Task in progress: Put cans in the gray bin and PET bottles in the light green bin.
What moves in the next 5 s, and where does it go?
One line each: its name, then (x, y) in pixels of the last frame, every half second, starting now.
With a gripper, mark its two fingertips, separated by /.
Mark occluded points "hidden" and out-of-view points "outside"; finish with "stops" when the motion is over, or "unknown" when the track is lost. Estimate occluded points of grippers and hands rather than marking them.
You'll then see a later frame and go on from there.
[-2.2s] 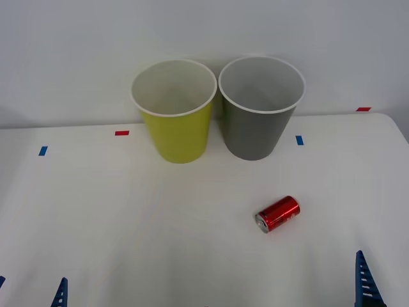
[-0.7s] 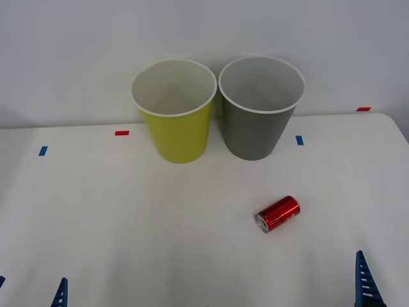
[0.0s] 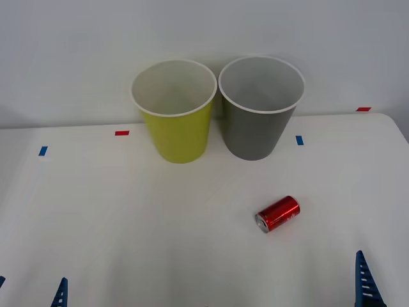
robot's right gripper: (363, 256)/outside (357, 254)/outside (351, 246)/outside (336, 226)/(387, 233) (332, 208)/(373, 220) (321, 194)/(355, 212) (309, 190)/(335, 220) (304, 196)/(326, 234) (291, 193)/(315, 230) (278, 195)/(302, 230) (273, 197)/(299, 231)

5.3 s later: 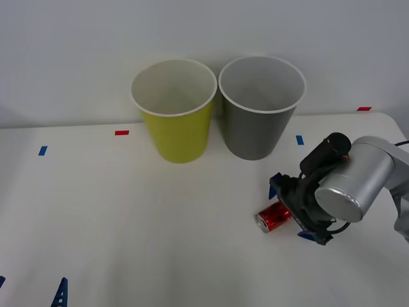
red soda can: (277, 214) (277, 214) (277, 214) (277, 214) (279, 213) (293, 205) (311, 194) (322, 177) (328, 142) (333, 75) (317, 42)
robot's right gripper: (271, 198)/(297, 231) (269, 201)/(296, 232) (266, 198)/(290, 227) (273, 209)/(278, 215) (278, 211)/(278, 212) (294, 199)/(295, 200) (310, 185)/(311, 186) (318, 165)/(319, 165) (320, 129)/(321, 129) (326, 65)/(327, 65) (311, 36)/(312, 36)

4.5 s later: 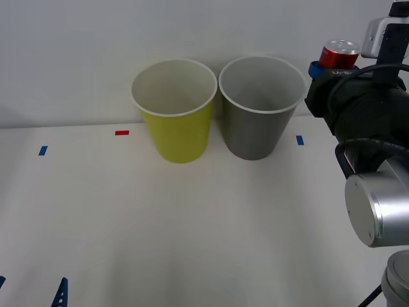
red soda can: (334, 70) (316, 40) (297, 31) (286, 34) (279, 30) (278, 28) hidden hidden hidden hidden hidden
robot's right gripper: (326, 63)/(327, 63) (310, 34)/(311, 34) (289, 22)/(291, 22) (281, 25)/(282, 25) (274, 20)/(275, 20) (255, 23)/(286, 19) (247, 22)/(295, 16) (269, 11)/(324, 8) (303, 36)/(362, 34) (330, 88)/(389, 87) (330, 127)/(383, 124)

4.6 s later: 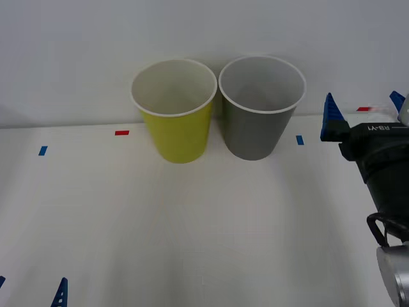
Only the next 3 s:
robot's right gripper: (332, 98)/(390, 96) (330, 135)/(382, 133) (333, 151)/(385, 150) (335, 168)/(388, 167) (337, 190)/(393, 190) (334, 231)/(390, 229) (335, 260)/(392, 257)

